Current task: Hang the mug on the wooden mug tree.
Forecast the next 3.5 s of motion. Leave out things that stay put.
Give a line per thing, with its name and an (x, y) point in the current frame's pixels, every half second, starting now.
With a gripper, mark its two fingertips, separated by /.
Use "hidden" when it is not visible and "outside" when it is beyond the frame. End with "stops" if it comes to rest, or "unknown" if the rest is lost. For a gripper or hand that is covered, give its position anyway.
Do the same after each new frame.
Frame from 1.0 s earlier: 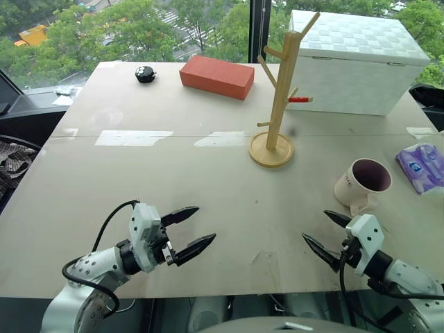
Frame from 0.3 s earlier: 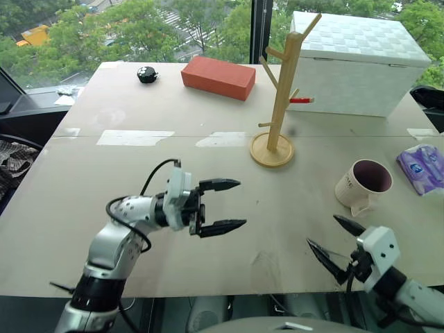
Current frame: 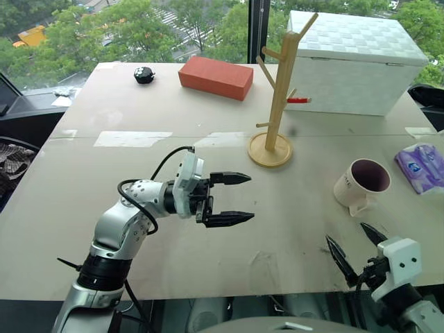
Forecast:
pale pink mug: (362, 185) (364, 184) (363, 178) (357, 163) (351, 148) (338, 127) (306, 124) (287, 128)
left gripper: (252, 178)/(255, 215) (256, 185)/(258, 222) (251, 188)/(254, 225) (242, 180)/(249, 214) (233, 172)/(243, 203) (211, 165)/(225, 193) (187, 154)/(207, 181) (174, 149)/(196, 176)
right gripper: (361, 223)/(326, 235) (375, 207)/(349, 210) (377, 192)/(367, 194) (375, 165)/(367, 170) (372, 138)/(368, 146) (360, 111)/(357, 120) (323, 107)/(321, 115) (297, 104)/(297, 116)

